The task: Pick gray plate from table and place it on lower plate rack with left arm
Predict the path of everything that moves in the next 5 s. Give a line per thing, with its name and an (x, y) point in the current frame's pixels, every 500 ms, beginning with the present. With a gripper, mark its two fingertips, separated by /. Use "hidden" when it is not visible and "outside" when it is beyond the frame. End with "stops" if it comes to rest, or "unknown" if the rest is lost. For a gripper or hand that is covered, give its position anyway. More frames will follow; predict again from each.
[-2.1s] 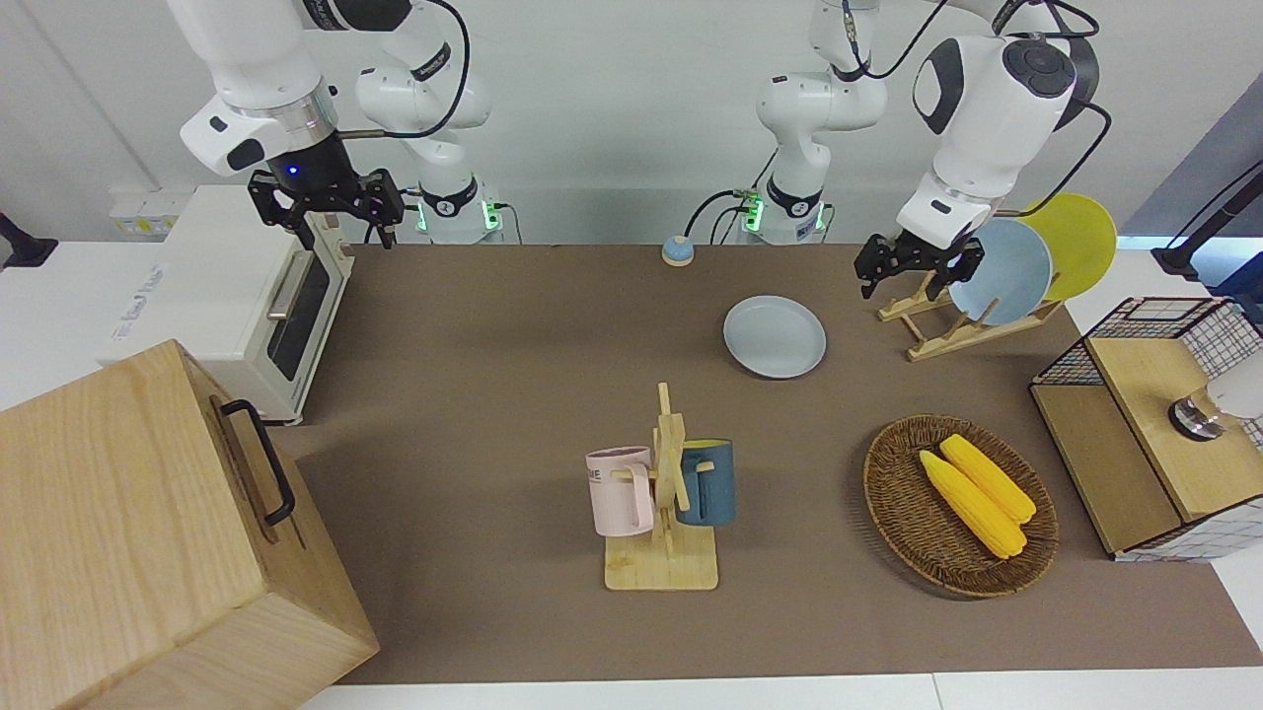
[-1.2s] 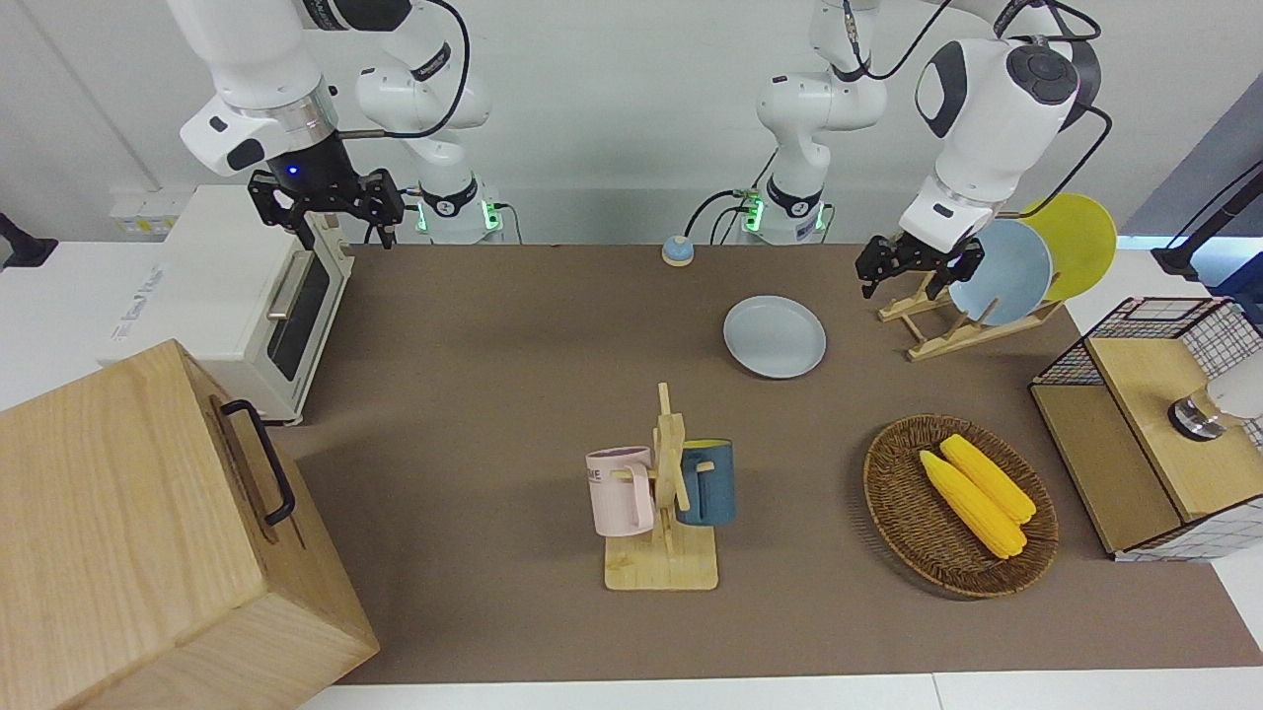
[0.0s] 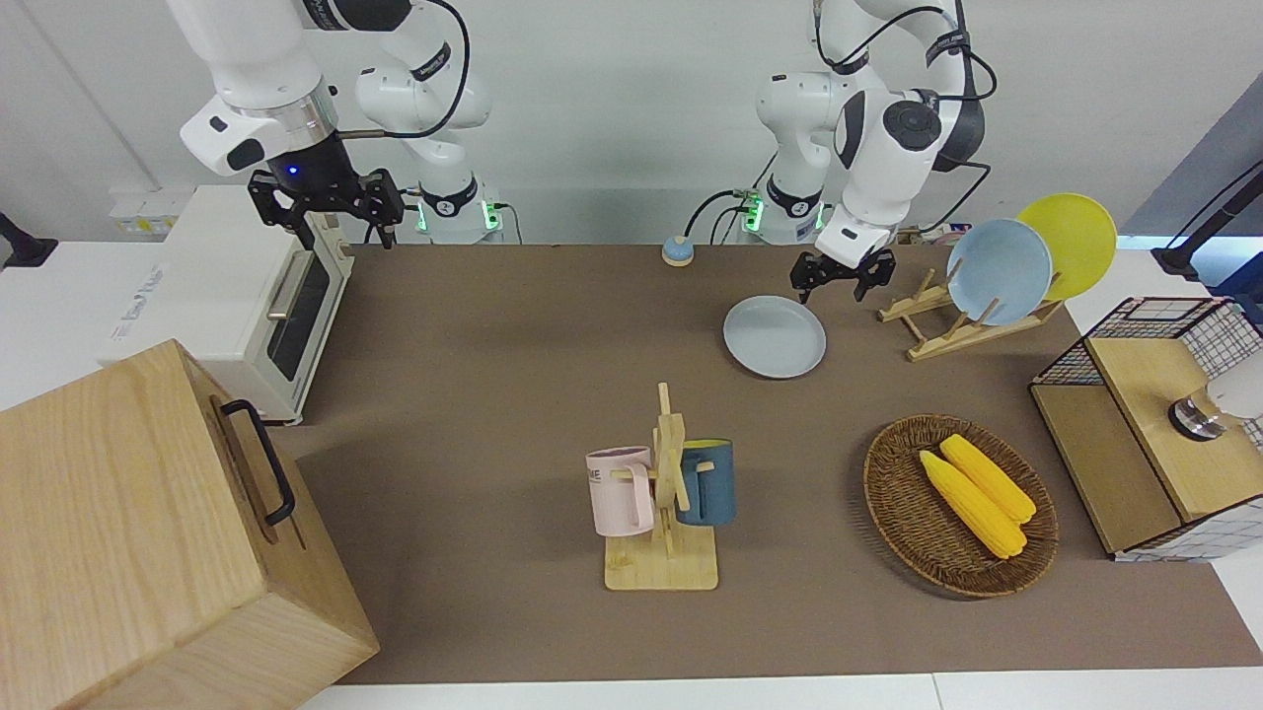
gray plate: (774, 335) (774, 335) (774, 335) (774, 335) (774, 335) (774, 335) (772, 337) (764, 341) (770, 331) (784, 302) (822, 277)
robot's left gripper: (807, 300)/(858, 297) (796, 311)/(845, 308) (794, 314)/(841, 312) (789, 330)/(836, 327) (786, 340)/(831, 338) (784, 342)/(829, 340) (797, 346)/(817, 345) (805, 346)/(807, 346) (812, 336)/(812, 336) (824, 311)/(824, 311) (874, 270)/(874, 270)

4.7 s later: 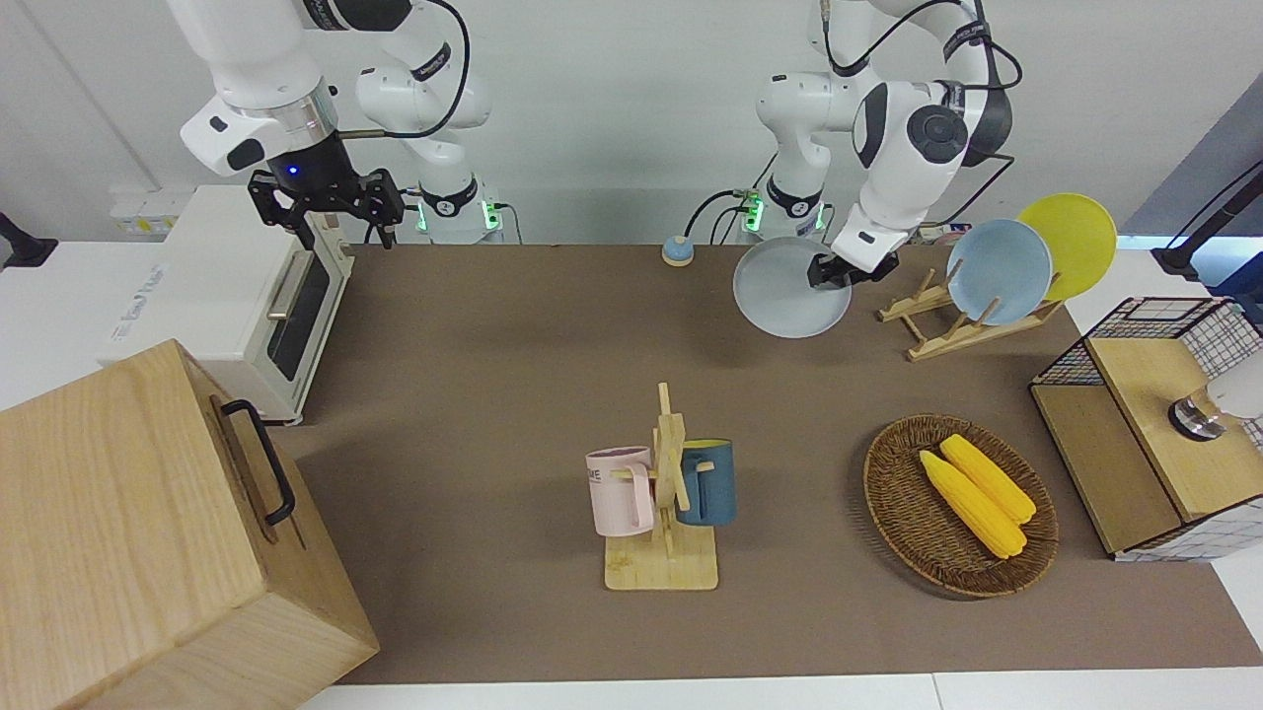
gray plate: (791, 288) (848, 267) (899, 244) (932, 231) (939, 240) (940, 254) (942, 268) (943, 281) stops
robot's left gripper: (838, 290)/(838, 290) (904, 259)/(904, 259) (962, 224)/(962, 224) (996, 198)/(996, 198) (994, 205)/(994, 205) (994, 220)/(994, 220) (994, 241)/(994, 241) stops

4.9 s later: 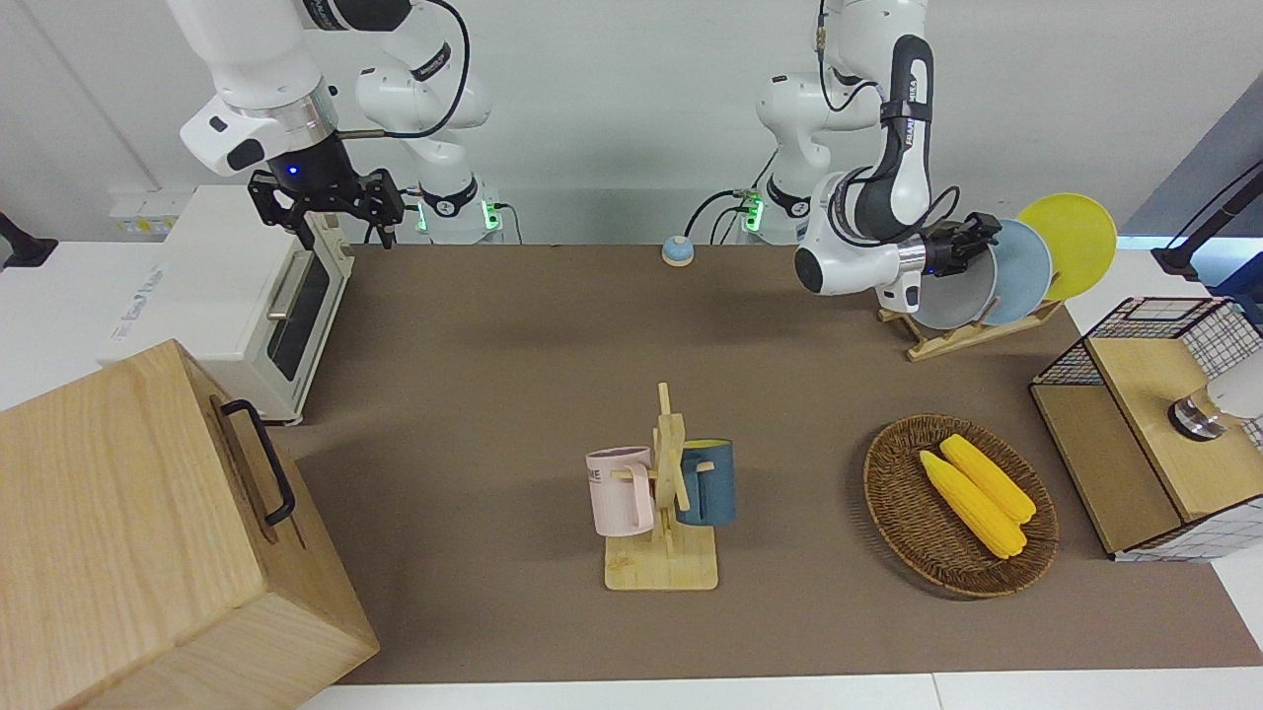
robot's left gripper: (999, 238)/(999, 238) (994, 244)/(994, 244) (992, 245)/(992, 245) (989, 250)/(990, 249) (986, 259)/(999, 239) (983, 269)/(1008, 232) (982, 270)/(1019, 231) (942, 271)/(994, 232) (882, 265)/(939, 233) (839, 275)/(900, 264) (855, 309)/(917, 304)

